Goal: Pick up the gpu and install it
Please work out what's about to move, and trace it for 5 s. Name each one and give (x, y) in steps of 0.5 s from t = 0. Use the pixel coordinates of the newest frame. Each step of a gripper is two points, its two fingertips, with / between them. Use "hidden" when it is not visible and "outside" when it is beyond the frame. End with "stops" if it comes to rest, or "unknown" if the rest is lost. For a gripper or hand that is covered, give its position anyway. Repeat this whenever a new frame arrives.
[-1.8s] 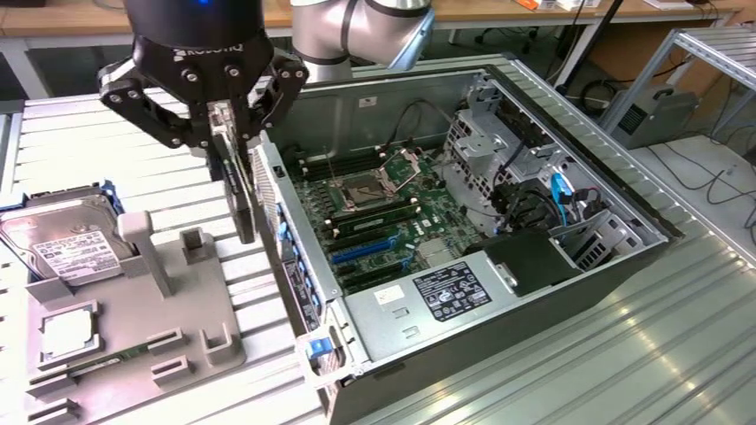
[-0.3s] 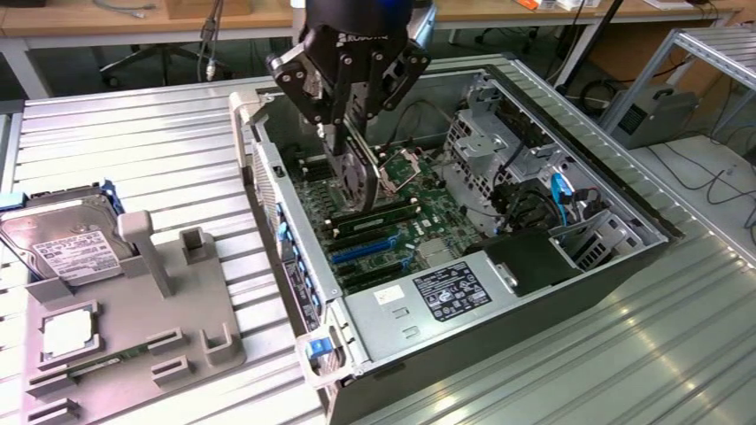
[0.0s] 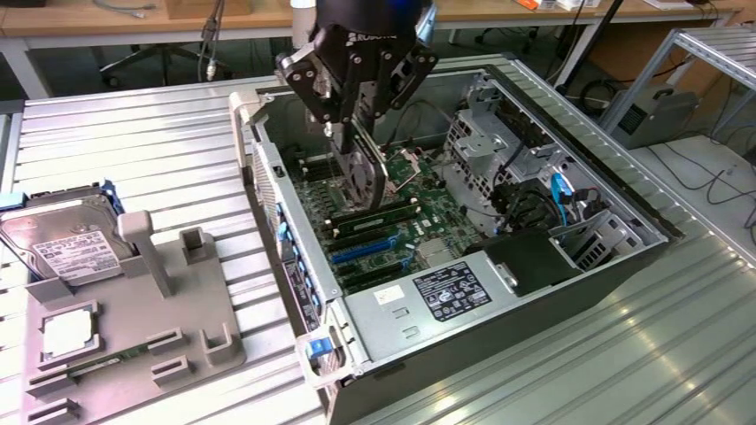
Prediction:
graphics card: (358, 157) (376, 153) (396, 146) (419, 138) (437, 132) (454, 127) (470, 122) (484, 117) (494, 115) stops
gripper: (367, 142)/(351, 146) (384, 139)/(369, 142) (405, 135)/(391, 138) (426, 131)/(412, 134) (448, 126)/(435, 129) (467, 122)/(455, 125) (482, 119)/(470, 122) (499, 116)/(487, 118) (511, 113)/(500, 116) stops

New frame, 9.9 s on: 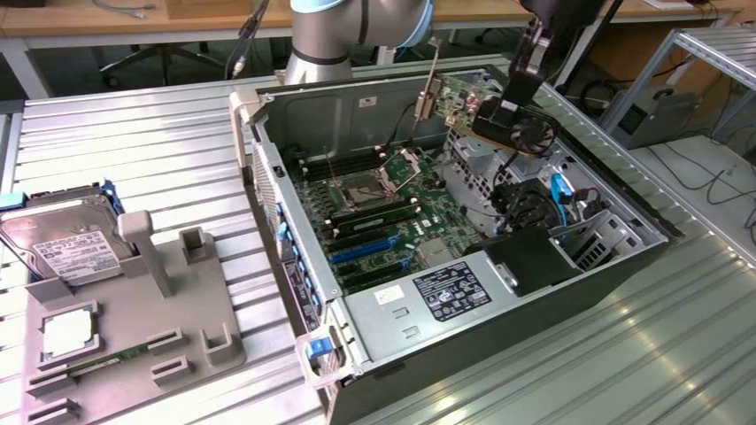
graphics card: (486, 114) (484, 116) (482, 117) (481, 118) (480, 120) (479, 121) (479, 122) (479, 123) (477, 124) (467, 126) (458, 129)
gripper: (504, 112)/(502, 120) (503, 113)/(502, 121) (501, 113)/(502, 122) (500, 113)/(503, 122) (499, 114)/(503, 123) (497, 115)/(503, 124) (497, 115)/(503, 124) (496, 115)/(503, 124) (494, 115)/(502, 124) (485, 116)/(493, 125) (476, 117)/(484, 127)

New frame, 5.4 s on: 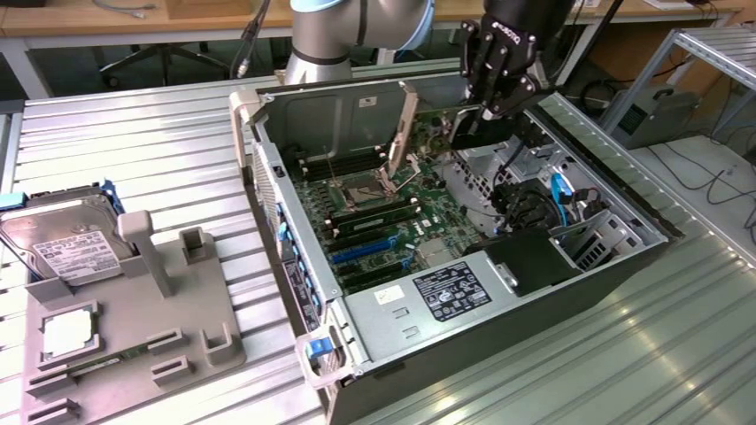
graphics card: (451, 131) (444, 135) (437, 140) (431, 146) (424, 151) (419, 156) (413, 162) (408, 168) (404, 174) (399, 181) (395, 187)
gripper: (470, 119)/(478, 129) (463, 125)/(471, 134) (456, 130)/(463, 140) (450, 135)/(457, 144) (444, 139)/(451, 149) (440, 143)/(446, 153) (434, 148)/(440, 158) (427, 155)/(433, 165) (422, 162)/(428, 171) (417, 169)/(423, 179) (412, 175)/(418, 185)

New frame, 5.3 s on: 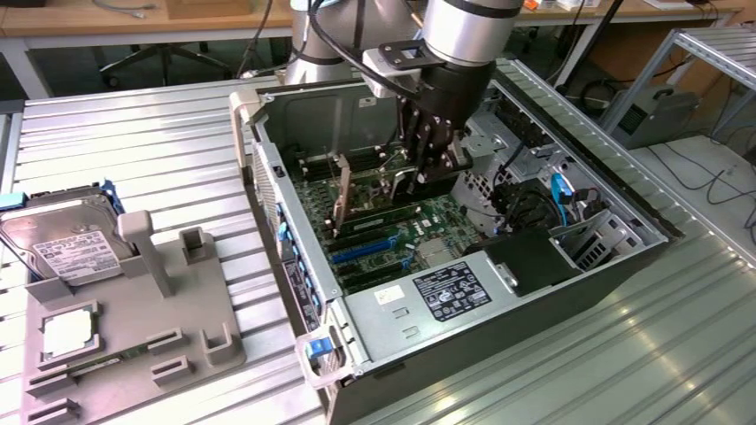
graphics card: (392, 191) (390, 195) (388, 199) (386, 202) (383, 204) (381, 207) (380, 210) (379, 213) (378, 215) (377, 217) (373, 220)
gripper: (410, 179)/(416, 188) (408, 183)/(414, 193) (406, 188)/(412, 197) (405, 189)/(411, 199) (402, 191)/(408, 201) (400, 196)/(406, 206) (398, 201)/(404, 210) (397, 203)/(403, 212) (397, 205)/(403, 214) (395, 208)/(401, 218) (390, 211)/(396, 220)

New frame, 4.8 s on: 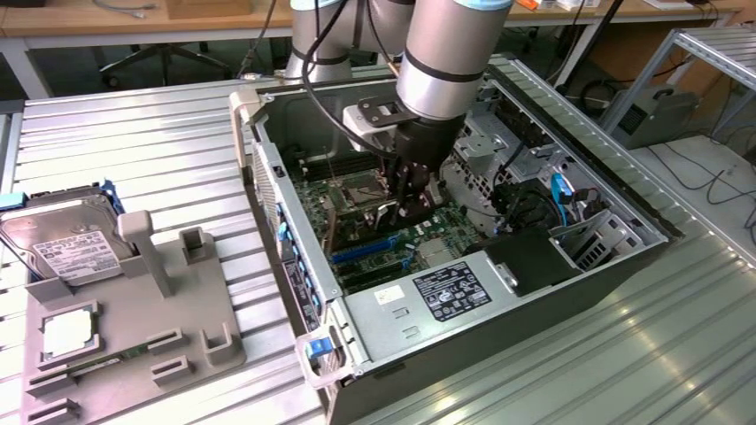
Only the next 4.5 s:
graphics card: (376, 218) (370, 221) (366, 223) (363, 224) (361, 225) (360, 226) stops
gripper: (393, 210)/(399, 219) (387, 212)/(393, 222) (384, 214)/(389, 224) (381, 215)/(387, 225) (380, 215)/(386, 225) (379, 216)/(385, 225) stops

